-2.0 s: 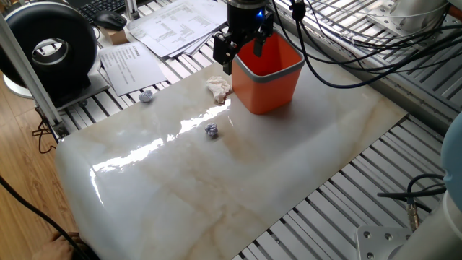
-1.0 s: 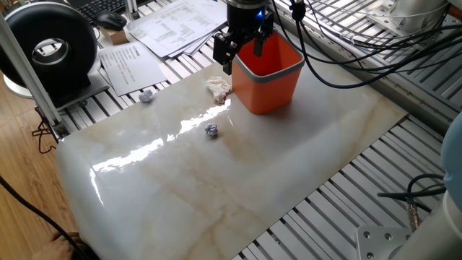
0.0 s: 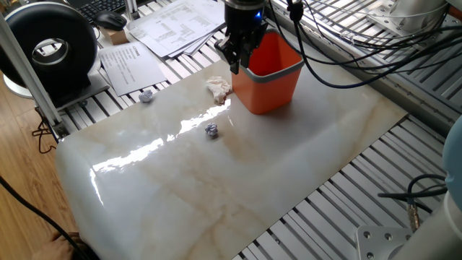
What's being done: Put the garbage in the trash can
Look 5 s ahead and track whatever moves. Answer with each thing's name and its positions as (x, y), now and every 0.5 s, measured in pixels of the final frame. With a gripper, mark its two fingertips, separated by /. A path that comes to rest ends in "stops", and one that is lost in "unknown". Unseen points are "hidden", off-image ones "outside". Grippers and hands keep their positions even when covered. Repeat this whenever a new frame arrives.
gripper: (232, 73)/(243, 66) (232, 73)/(242, 67) (226, 70)/(236, 65) (221, 66)/(231, 60) (209, 59)/(219, 53) (205, 55)/(218, 46) (205, 49)/(216, 38) (200, 44)/(212, 34) (205, 33)/(215, 23) (211, 32)/(221, 22) (216, 33)/(226, 24)

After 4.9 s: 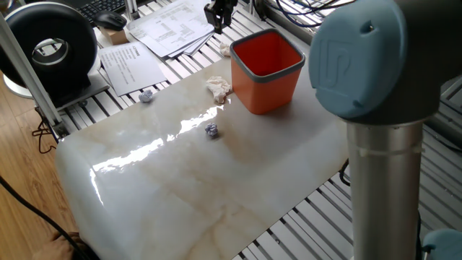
small cream paper wad: (227, 50) (227, 50) (227, 50) (227, 50) (227, 50) (227, 50) (227, 50) (228, 50) (230, 45) (233, 36) (243, 25)
gripper: (215, 33)/(224, 24) (218, 34)/(227, 23) (220, 38)/(229, 26) (222, 45)/(230, 33) (221, 52)/(229, 40) (221, 55)/(228, 43) (222, 57)/(228, 47) (224, 53)/(224, 53) (228, 48)/(228, 48) (228, 37)/(229, 37) (239, 27)/(239, 27)

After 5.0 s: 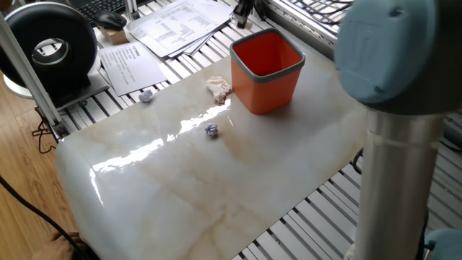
small cream paper wad: (243, 25) (249, 27) (254, 29) (258, 39) (261, 59) (262, 72) stops
gripper: (239, 27)/(239, 27) (246, 21)/(247, 21) (249, 26)/(250, 25) (253, 38)/(254, 37) (253, 49)/(267, 34) (251, 44)/(261, 32) (242, 31)/(242, 31) (236, 32)/(240, 28) (223, 42)/(233, 30) (216, 43)/(224, 30) (214, 51)/(221, 36)

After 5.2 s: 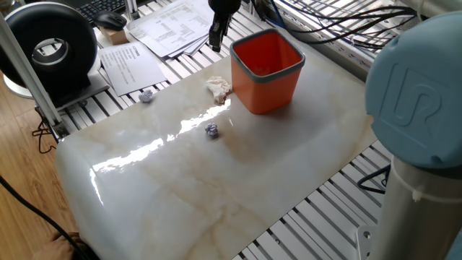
gripper: (215, 51)/(221, 36) (217, 55)/(219, 39) (212, 65)/(213, 49) (221, 70)/(218, 53) (214, 80)/(210, 62) (212, 86)/(208, 66) (214, 92)/(210, 72) (220, 96)/(216, 77) (217, 96)/(213, 79) (211, 89)/(211, 89) (215, 83)/(215, 82)

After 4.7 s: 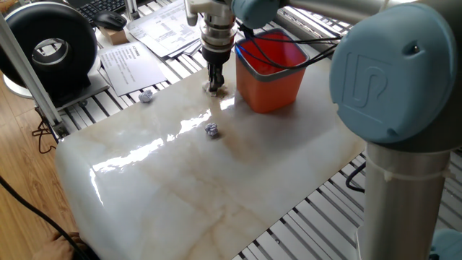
large crumpled white tissue: (214, 90) (221, 76) (219, 68) (240, 51) (255, 46) (258, 51) (262, 58) (265, 66) (269, 74) stops
gripper: (211, 89)/(211, 88) (218, 78)/(218, 78) (215, 69)/(215, 69) (229, 55)/(229, 54) (250, 45)/(250, 44) (255, 59)/(258, 35) (255, 60)/(255, 38) (239, 60)/(240, 43) (227, 56)/(229, 52) (208, 66)/(214, 55) (200, 76)/(206, 63)

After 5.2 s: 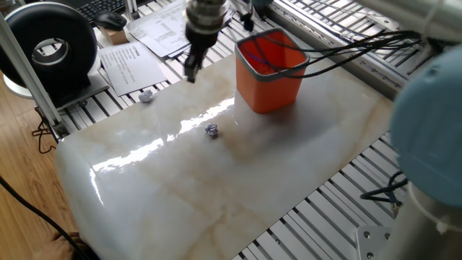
lavender paper ball: (146, 96) (146, 96) (146, 96) (146, 96) (146, 96) (146, 96) (146, 96) (145, 98) (150, 92) (161, 85) (186, 72)
gripper: (188, 83)/(195, 70) (176, 89)/(185, 74) (162, 91)/(172, 76) (153, 92)/(164, 78) (143, 95)/(155, 81) (137, 99)/(148, 85) (138, 101)/(148, 87) (141, 98)/(142, 97) (144, 93)/(145, 93) (155, 83)/(155, 83) (179, 72)/(179, 71)

